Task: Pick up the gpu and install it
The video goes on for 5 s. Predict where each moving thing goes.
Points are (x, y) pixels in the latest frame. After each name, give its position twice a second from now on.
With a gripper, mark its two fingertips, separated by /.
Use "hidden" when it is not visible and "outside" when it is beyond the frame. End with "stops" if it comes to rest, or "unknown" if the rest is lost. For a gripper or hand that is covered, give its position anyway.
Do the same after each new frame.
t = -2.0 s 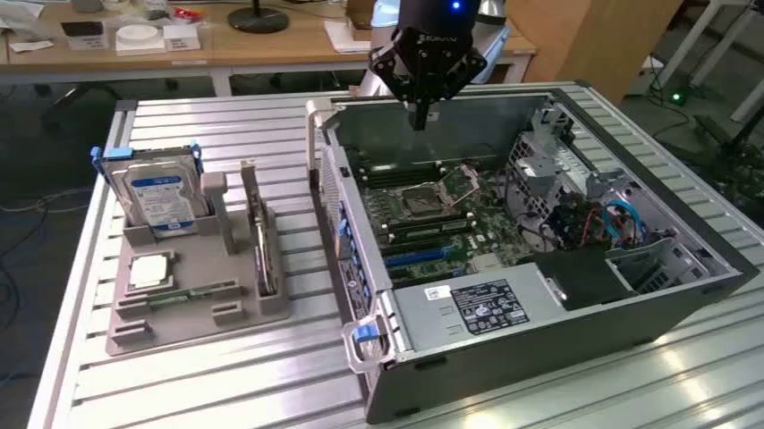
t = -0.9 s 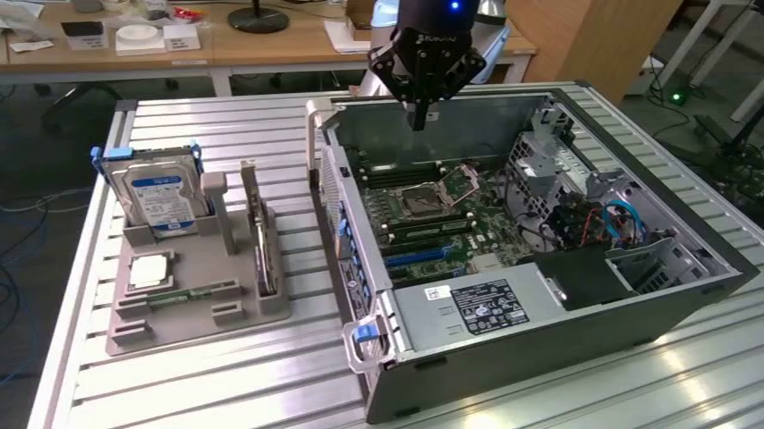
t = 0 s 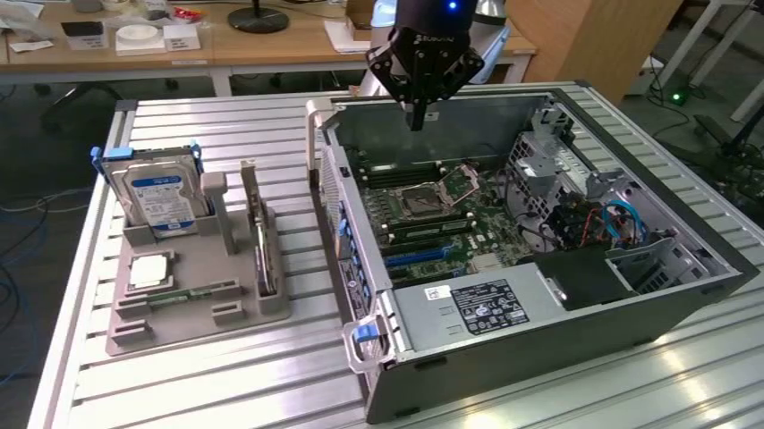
gripper: (413, 126)/(413, 126) (411, 127)/(411, 127) (409, 127)/(409, 127) (407, 128)/(407, 128) (406, 128)/(405, 128) (404, 128)/(404, 128) (402, 129)/(401, 129) (398, 130)/(398, 130) (395, 130)/(395, 130) stops

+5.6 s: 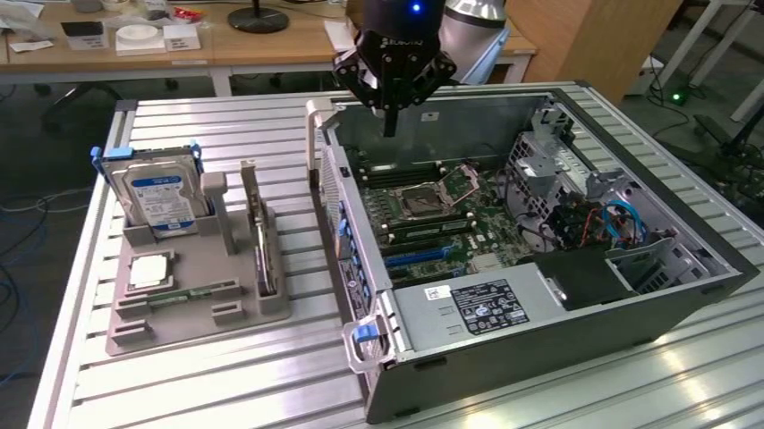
gripper: (386, 132)/(386, 132) (383, 133)/(383, 133) (379, 135)/(379, 135) (376, 136)/(375, 136) (371, 138)/(371, 138) (369, 139)/(369, 139) (368, 140)/(367, 140) (366, 141)/(366, 141) stops

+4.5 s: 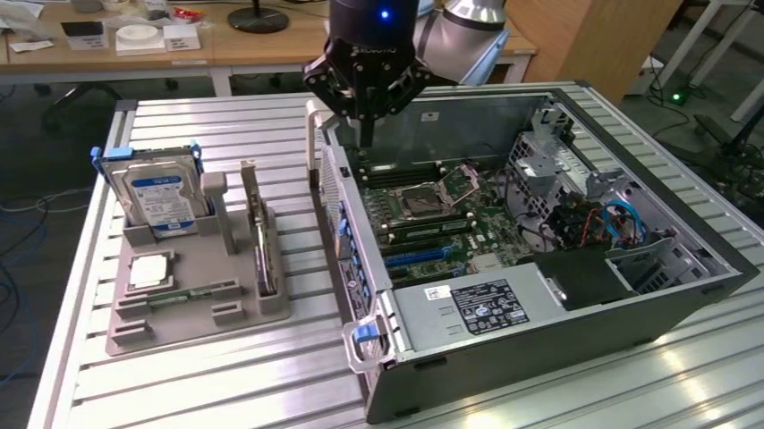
gripper: (363, 143)/(363, 143) (362, 144)/(361, 144) (360, 145)/(360, 145) (359, 146)/(358, 146) (357, 147)/(357, 147) (356, 148)/(356, 148) (354, 149)/(354, 149) (353, 150)/(353, 150) stops

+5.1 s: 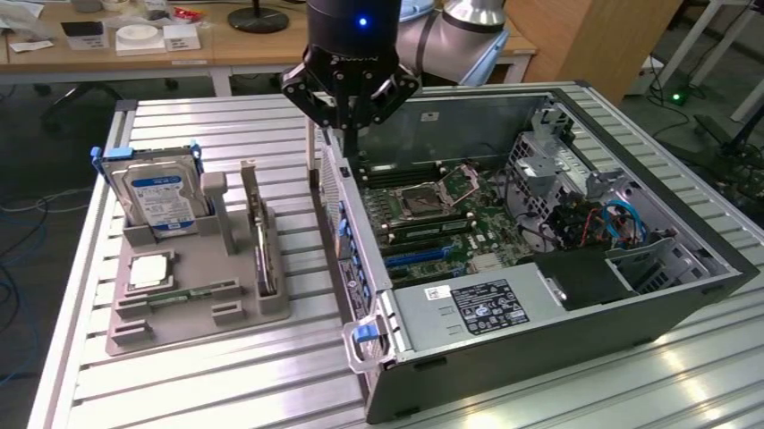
gripper: (348, 153)/(347, 153) (346, 154)/(346, 154) (344, 155)/(343, 155) (342, 156)/(342, 156) (339, 157)/(339, 157) (337, 158)/(337, 158) (335, 159)/(335, 159) (332, 161)/(332, 161) (330, 162)/(330, 162) (327, 164)/(327, 164) (324, 165)/(324, 165)

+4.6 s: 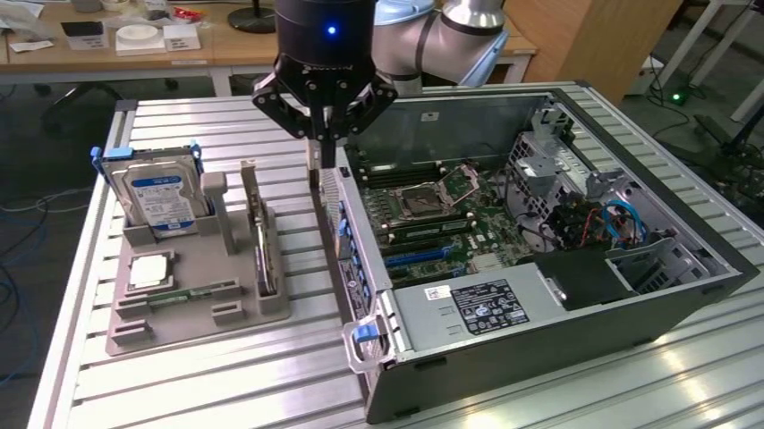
gripper: (326, 164)/(326, 164) (323, 165)/(323, 165) (317, 166)/(317, 166) (309, 167)/(309, 167) (298, 168)/(298, 168) (287, 167)/(287, 167) (278, 166)/(278, 166) (271, 165)/(271, 165) (266, 163)/(266, 163) (263, 159)/(263, 159) (258, 153)/(258, 153)

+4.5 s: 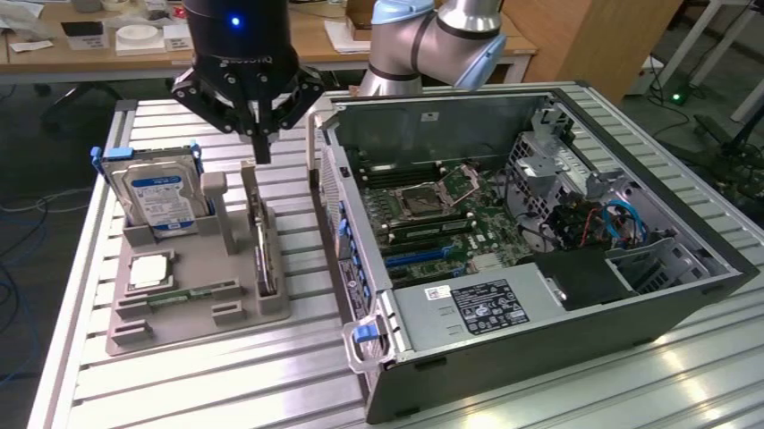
gripper: (263, 159)/(263, 159) (258, 153)/(258, 153) (252, 149)/(252, 149) (246, 146)/(246, 146) (245, 146)/(245, 146) (245, 146)/(245, 146) (245, 146)/(245, 146) (245, 146)/(245, 146) (248, 146)/(242, 146) (257, 145)/(233, 147) (265, 144)/(223, 146)

